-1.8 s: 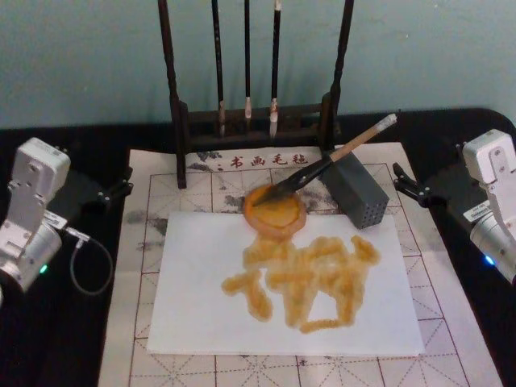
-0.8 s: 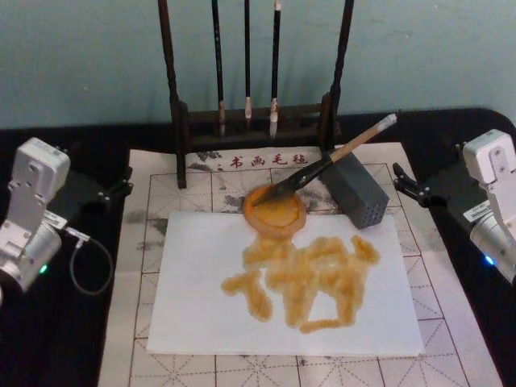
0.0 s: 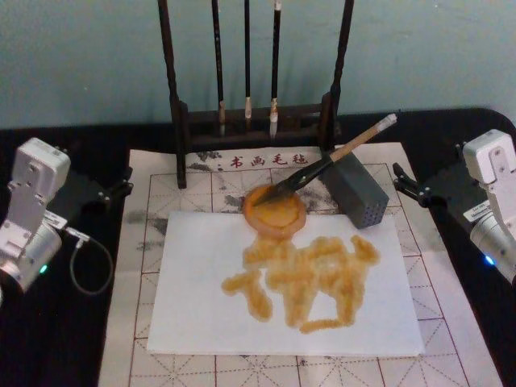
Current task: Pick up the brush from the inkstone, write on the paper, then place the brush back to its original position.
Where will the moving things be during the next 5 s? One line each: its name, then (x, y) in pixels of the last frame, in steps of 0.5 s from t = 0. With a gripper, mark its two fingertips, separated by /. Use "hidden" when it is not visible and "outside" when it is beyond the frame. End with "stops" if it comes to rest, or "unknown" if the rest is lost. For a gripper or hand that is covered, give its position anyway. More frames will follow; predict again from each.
robot's right gripper: (397, 164)/(444, 138) (392, 165)/(438, 141) (375, 156)/(415, 148) (368, 134)/(396, 147) (356, 123)/(380, 143) (351, 115)/(374, 139) (352, 111)/(373, 135) (352, 112)/(373, 135) (353, 113)/(371, 134) (358, 119)/(367, 128) (361, 122)/(365, 127)

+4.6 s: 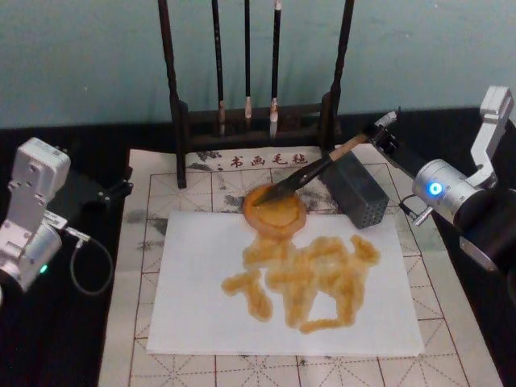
large calligraphy brush: (322, 163) (323, 163) (326, 159) (330, 146) (331, 144) (333, 141) (341, 135) (344, 127) (348, 141) (352, 154) (367, 171)
robot's right gripper: (359, 120)/(366, 128) (361, 122)/(365, 127) (363, 116)/(367, 120) (366, 101)/(370, 106) (366, 99)/(370, 103) (365, 92)/(371, 95) (376, 86)/(381, 89) (379, 78)/(384, 82) (377, 83)/(381, 88) (389, 101)/(392, 106) (407, 115)/(411, 118)

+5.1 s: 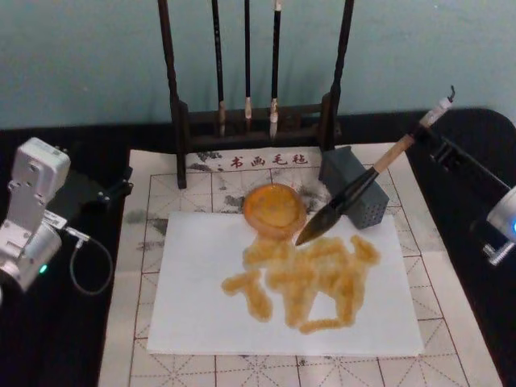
large calligraphy brush: (371, 175) (385, 191) (406, 193) (423, 195) (427, 201) (425, 207) (421, 215) (418, 227) (415, 239) (413, 247) (417, 202)
robot's right gripper: (407, 117)/(411, 120) (415, 132)/(419, 132) (424, 146)/(430, 143) (448, 142)/(455, 138) (445, 152)/(452, 146) (436, 161)/(442, 155) (432, 168)/(439, 161) (427, 182)/(434, 174) (424, 195)/(429, 187) (423, 202)/(427, 193) (440, 148)/(445, 142)

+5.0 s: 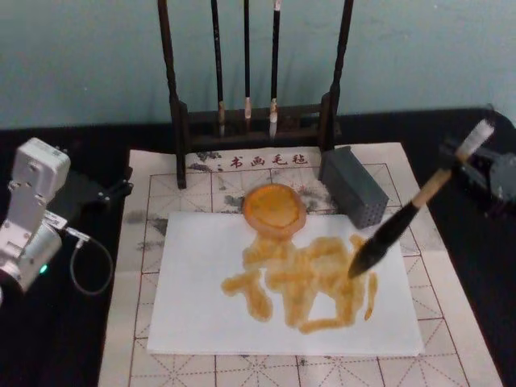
large calligraphy brush: (417, 202) (398, 139) (372, 111) (352, 119) (344, 135) (337, 150) (331, 160) (327, 163) (326, 165) stops
robot's right gripper: (440, 148)/(445, 142) (440, 78)/(443, 78) (419, 59)/(421, 63) (399, 74)/(400, 81) (381, 100)/(383, 106) (376, 115)/(379, 121) (373, 118)/(376, 124) (369, 121)/(373, 127) (367, 125)/(371, 130) (367, 125)/(371, 130) (363, 118)/(373, 135)

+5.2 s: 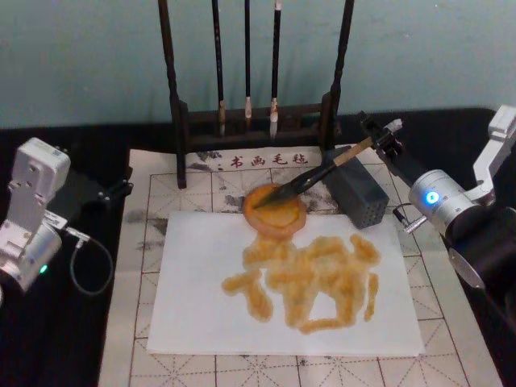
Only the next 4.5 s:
robot's right gripper: (361, 115)/(375, 137) (360, 112)/(377, 141) (373, 118)/(390, 146) (373, 133)/(397, 155) (350, 166)/(392, 158) (349, 174)/(394, 160) stops

